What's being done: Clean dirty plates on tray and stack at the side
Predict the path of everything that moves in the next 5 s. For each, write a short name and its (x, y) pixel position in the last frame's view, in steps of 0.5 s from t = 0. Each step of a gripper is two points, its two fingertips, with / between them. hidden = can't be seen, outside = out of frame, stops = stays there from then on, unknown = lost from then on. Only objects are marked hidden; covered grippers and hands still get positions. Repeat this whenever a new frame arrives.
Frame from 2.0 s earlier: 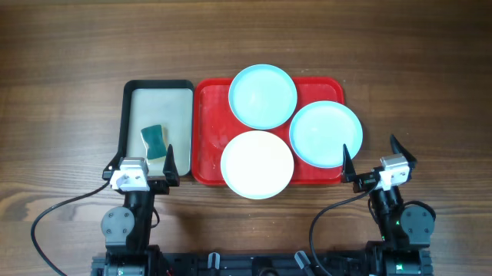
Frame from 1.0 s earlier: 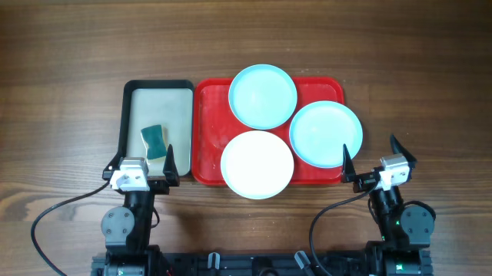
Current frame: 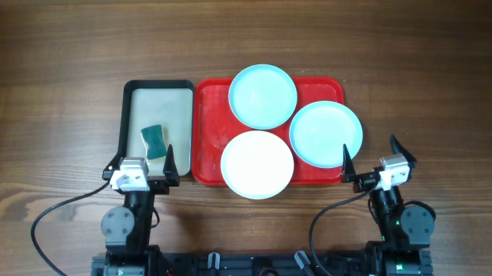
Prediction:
white plate: (257, 165) (257, 165) (257, 165) (257, 165) (257, 165) (256, 162) (248, 149) (236, 147) stops
mint green plate: (263, 97) (263, 97) (263, 97) (263, 97) (263, 97) (264, 94) (267, 86) stops
green and yellow sponge: (155, 142) (155, 142) (155, 142) (155, 142) (155, 142) (155, 142) hidden (158, 147) (162, 145) (176, 139) (215, 127)
robot's left gripper: (127, 145)/(169, 146) (130, 141)/(173, 145) (140, 139)/(181, 147) (145, 124)/(182, 123) (155, 138)/(190, 127) (155, 137)/(190, 126) (147, 147)/(180, 133) (145, 152)/(166, 142) (165, 144)/(165, 144) (167, 153)/(167, 153) (217, 125)/(217, 125)
robot's right gripper: (346, 145)/(389, 136) (346, 144)/(389, 136) (334, 151)/(374, 135) (332, 128)/(366, 115) (287, 157)/(320, 159) (284, 167)/(288, 167) (279, 149)/(279, 149) (273, 152)/(280, 153) (279, 149)/(288, 150) (276, 146)/(288, 145) (274, 143)/(274, 143)

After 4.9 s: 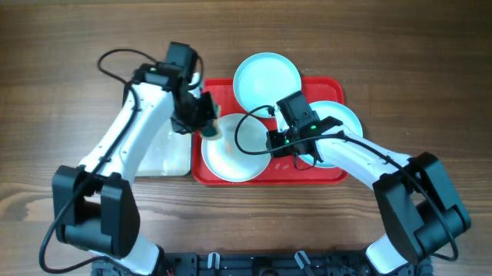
white plate: (236, 147) (244, 142) (247, 138) (247, 138) (248, 136) (248, 141) (247, 137) (249, 124) (250, 111) (250, 113) (249, 118)
mint green plate: (268, 85) (271, 81) (275, 77) (277, 76) stops
green and yellow sponge: (210, 124) (238, 136) (233, 134) (248, 139) (251, 131) (246, 137) (229, 145) (198, 142) (168, 139) (163, 142) (164, 146)
robot's left gripper: (208, 125)/(208, 125) (245, 137)/(245, 137) (215, 148)/(215, 148) (273, 146)/(273, 146) (221, 145)/(221, 145) (273, 143)/(273, 143) (210, 129)/(210, 129) (163, 138)/(163, 138) (161, 138)/(161, 138) (161, 137)/(161, 137) (158, 147)/(169, 142)
robot's right gripper: (268, 145)/(275, 144) (278, 140)/(278, 140) (276, 142)/(276, 142) (281, 139)/(282, 139) (280, 142)/(280, 142) (284, 141)/(284, 141) (277, 137)/(279, 137) (291, 118)/(292, 118) (280, 106)/(281, 106) (275, 110)/(276, 109) (272, 111)/(272, 111)

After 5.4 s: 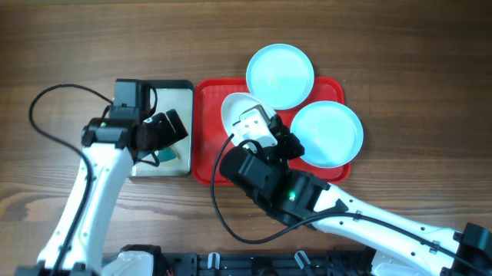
white plate: (249, 122) (245, 113) (243, 125) (330, 118) (394, 115) (389, 117) stops
light blue plate: (326, 134) (326, 134) (326, 134) (326, 134) (326, 134) (324, 131) (313, 135) (267, 148) (258, 148) stops
green and yellow sponge: (165, 150) (165, 150) (165, 150) (165, 150) (165, 150) (165, 150) (165, 150) (165, 150) (165, 150) (198, 145) (239, 139)
robot's left gripper: (147, 146)/(181, 129) (146, 145)/(180, 128) (146, 145)/(180, 128) (146, 145)/(180, 128) (146, 146)/(180, 128) (146, 146)/(180, 128) (146, 146)/(180, 128) (165, 140)/(194, 125) (155, 150)/(173, 139) (175, 146)/(175, 146) (214, 135)/(214, 135)
robot's right gripper: (277, 116)/(277, 116) (272, 109)/(272, 109) (267, 118)/(267, 118) (373, 102)/(374, 102) (419, 138)/(419, 139) (366, 122)/(378, 128) (349, 143)/(350, 143) (293, 145)/(293, 145) stops

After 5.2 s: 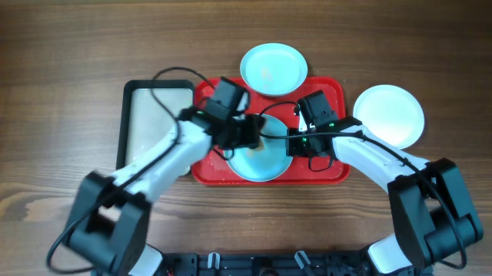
light blue plate: (258, 148) (258, 144) (259, 144) (258, 143) (258, 145) (258, 148) (260, 130) (263, 112) (281, 110) (300, 108) (318, 107)
green and yellow sponge: (255, 136) (247, 134) (249, 144) (257, 132) (243, 148) hidden hidden (161, 149) stops
robot's left gripper: (258, 138)/(258, 138) (229, 146)/(229, 146) (269, 156)/(269, 156) (263, 134)/(263, 134) (239, 150)/(239, 150) (183, 133)/(183, 133) (148, 147)/(166, 135) (148, 159)/(179, 140) stops
robot's right gripper: (291, 147)/(291, 147) (288, 147)/(288, 147) (291, 146)/(291, 146) (291, 147)/(291, 147) (291, 148)/(292, 148) (291, 148)/(291, 148) (307, 133)/(308, 133) (292, 113)/(292, 113) (288, 112)/(288, 111) (289, 112)/(289, 111) (358, 108)/(359, 109)

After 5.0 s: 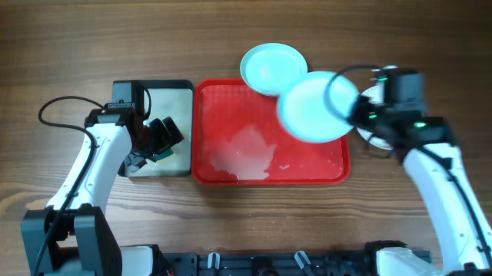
light blue plate: (318, 107) (355, 112) (390, 117) stops
mint green plate: (274, 69) (274, 69) (273, 71) (267, 95) (262, 121) (257, 141) (257, 139) (255, 140) (255, 136) stops
green and yellow sponge: (161, 149) (161, 149) (161, 149) (161, 151) (161, 156) (172, 154) (231, 129) (237, 136) (235, 136) (235, 133) (244, 137)
robot's left gripper: (148, 159)/(179, 139) (148, 159)/(179, 140) (148, 159)/(179, 139) (149, 161)/(180, 142) (141, 157)/(166, 143) (153, 152)/(153, 152) (220, 118)/(221, 118) (235, 141)/(235, 141) (277, 146)/(277, 146) (223, 143)/(223, 143) (261, 138)/(262, 138)
robot's right gripper: (358, 108)/(359, 109) (401, 123)/(408, 133) (300, 74)/(313, 76) (316, 97)/(316, 97) (291, 129)/(302, 133) (295, 136)/(308, 137) (290, 137)/(290, 137) (286, 138)/(286, 138) (287, 138)/(287, 138) (283, 140)/(284, 140) (288, 137)/(288, 137)

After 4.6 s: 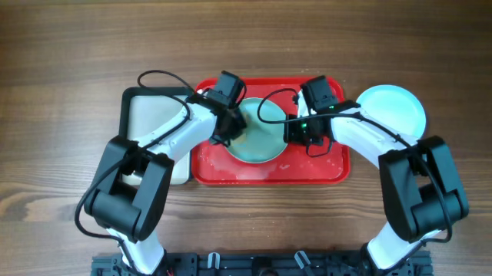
mint green plate: (256, 130) (255, 134) (257, 135) (265, 126) (276, 110) (297, 108) (339, 111) (380, 114) (389, 115) stops
green and yellow sponge: (235, 132) (238, 139) (198, 149) (167, 155) stops
robot's left gripper: (232, 133)/(232, 132) (258, 148)/(258, 148) (182, 136)/(182, 136) (153, 156)/(177, 143) (155, 144)/(188, 126) stops
robot's right gripper: (285, 138)/(286, 138) (287, 137)/(288, 137) (285, 136)/(286, 136) (307, 117)/(307, 117) (309, 113)/(309, 113) (309, 112)/(309, 112) (336, 104)/(337, 104) (422, 126)/(423, 126) (365, 109)/(391, 122) (361, 133)/(397, 135) (347, 144)/(386, 138)

